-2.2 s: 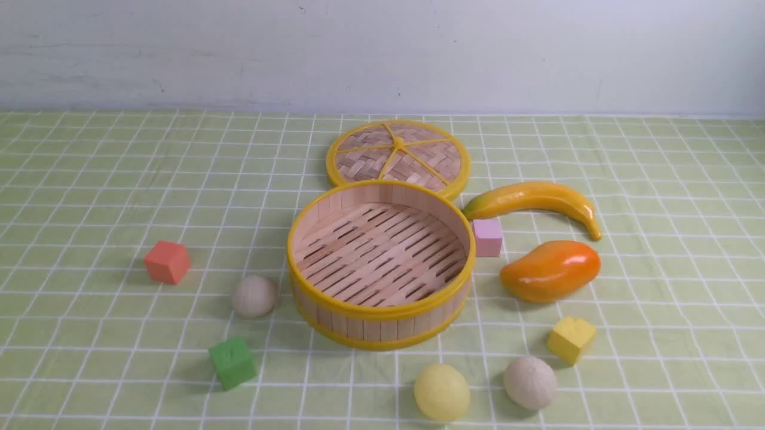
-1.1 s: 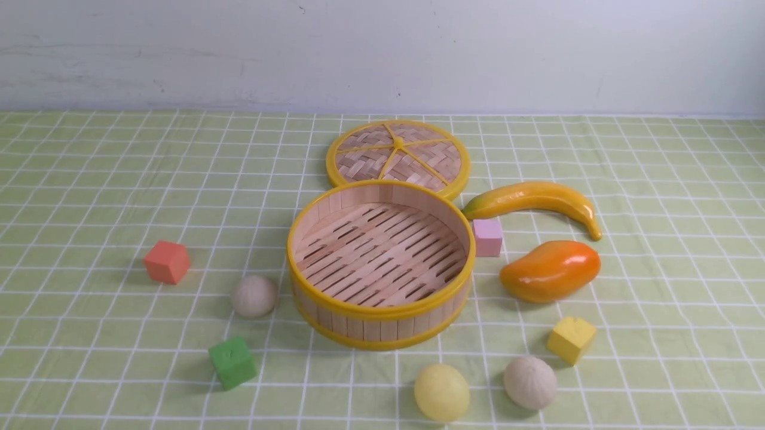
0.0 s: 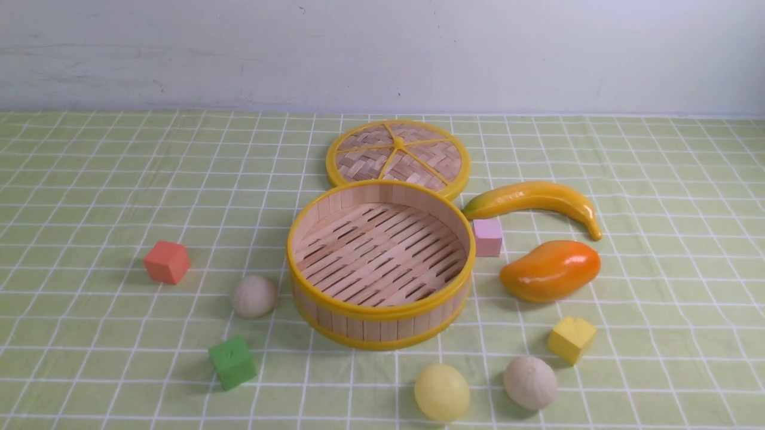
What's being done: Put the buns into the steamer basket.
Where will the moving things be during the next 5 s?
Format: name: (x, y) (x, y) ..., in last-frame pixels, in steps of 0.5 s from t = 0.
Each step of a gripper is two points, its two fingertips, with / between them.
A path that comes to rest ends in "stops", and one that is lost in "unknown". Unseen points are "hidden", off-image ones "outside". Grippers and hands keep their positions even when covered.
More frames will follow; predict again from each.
white bun: (530, 382) (530, 382) (530, 382) (530, 382) (530, 382) (530, 383) (532, 386) (533, 384) (518, 315) (472, 249) (421, 252)
robot's right gripper: outside outside outside (573, 333)/(594, 324) (538, 364)/(563, 353) (527, 372)/(549, 360) (518, 384)/(539, 372) (531, 387)/(540, 382) (527, 317)/(529, 316) (449, 214)/(450, 213) (423, 244)/(426, 243)

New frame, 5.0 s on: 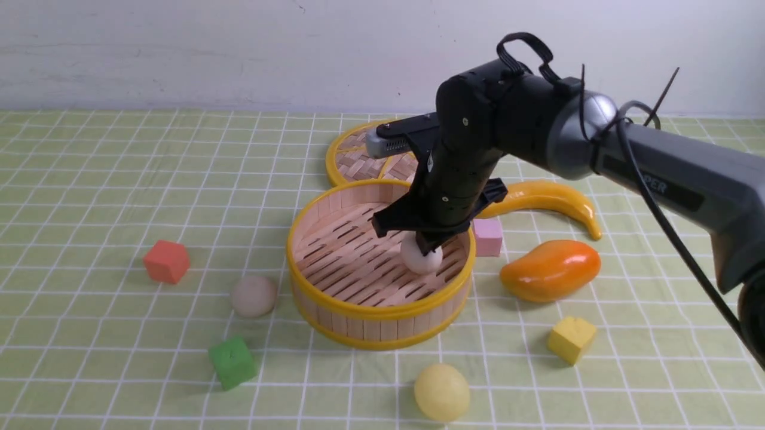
yellow bun: (441, 392) (441, 392) (441, 392) (441, 392) (441, 392) (428, 355) (354, 229) (350, 265) (359, 280) stops
robot's right gripper: (423, 244)/(426, 243) (409, 245)/(439, 237) (435, 267)/(472, 256) (426, 387)/(457, 372) (433, 398)/(456, 385) (445, 365)/(447, 364) (352, 209)/(354, 208) (355, 265)/(358, 264) (348, 270)/(370, 264) (435, 123)/(456, 114) (705, 98)/(705, 98)

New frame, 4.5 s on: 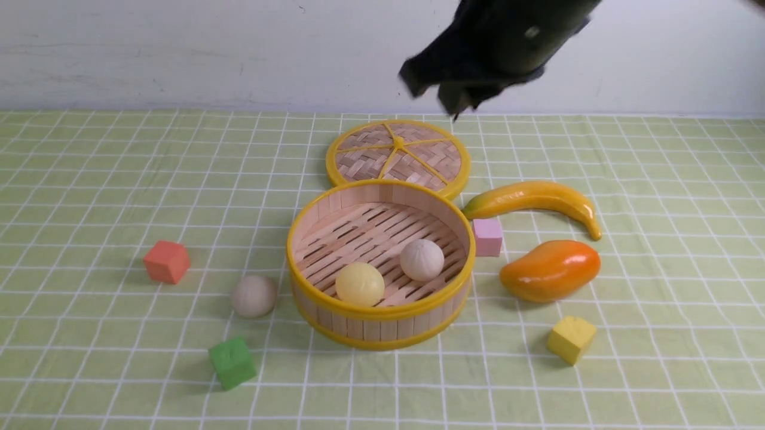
robot's right gripper: (451, 99)/(470, 91) (714, 118)/(714, 118) outside outside outside outside outside outside stops

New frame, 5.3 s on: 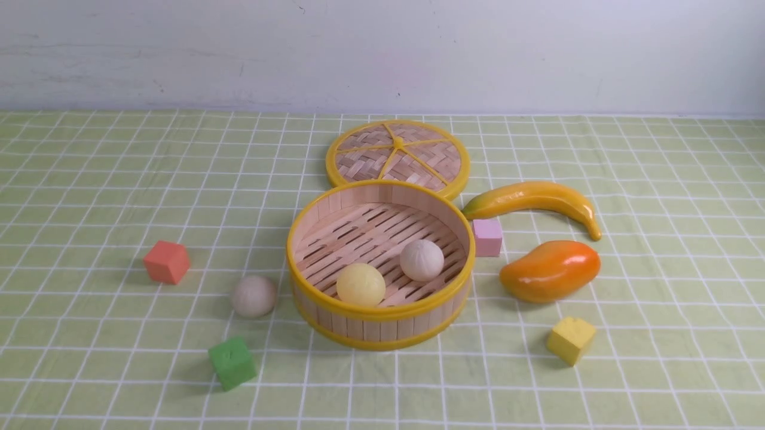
white bun: (253, 295) (253, 295) (253, 295) (253, 295) (253, 295) (253, 295) (253, 295) (253, 296) (253, 298) (248, 298) (237, 292)
robot's left gripper: outside outside outside outside outside/(21, 320) (88, 271)/(119, 263) (223, 275)/(246, 275) (240, 282)/(262, 285) (245, 290)/(266, 293) (245, 301)/(254, 303) (234, 291)/(234, 292)

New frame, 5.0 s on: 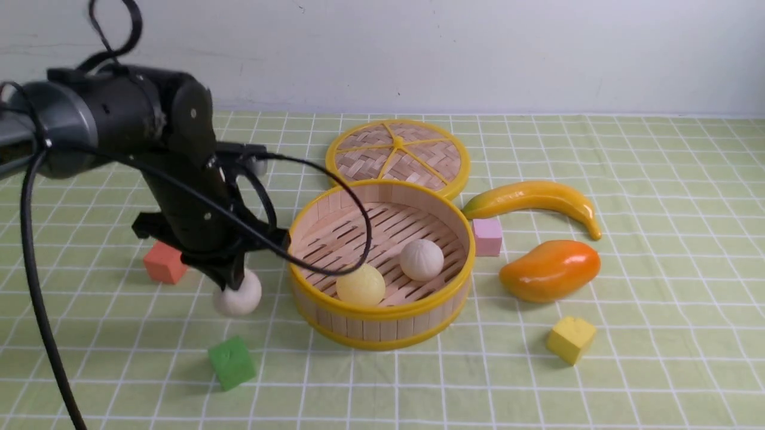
yellow bun: (360, 285) (360, 281) (362, 270) (359, 277) (359, 280) stops
white bun: (237, 291) (308, 210) (366, 231) stops
robot's left gripper: (234, 284)/(234, 284) (332, 207)/(333, 207) (366, 228)/(368, 227) (350, 229)/(381, 227) (254, 126)/(290, 129) outside outside outside outside outside (14, 420)/(14, 420)

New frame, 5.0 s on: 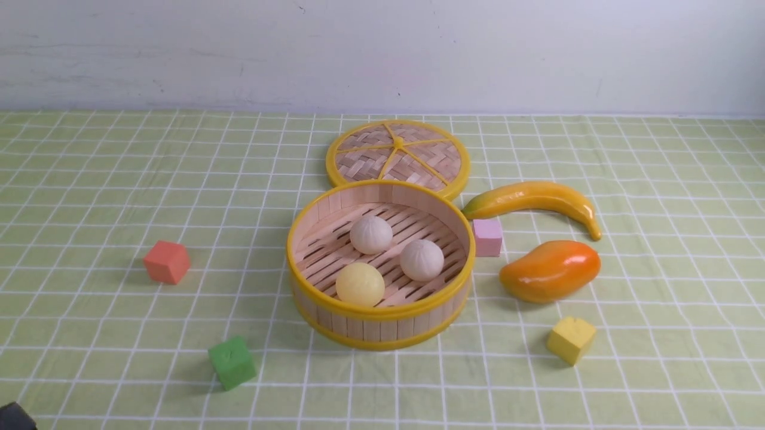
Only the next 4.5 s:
robot's left gripper: (14, 420)/(14, 420) outside outside outside outside stops

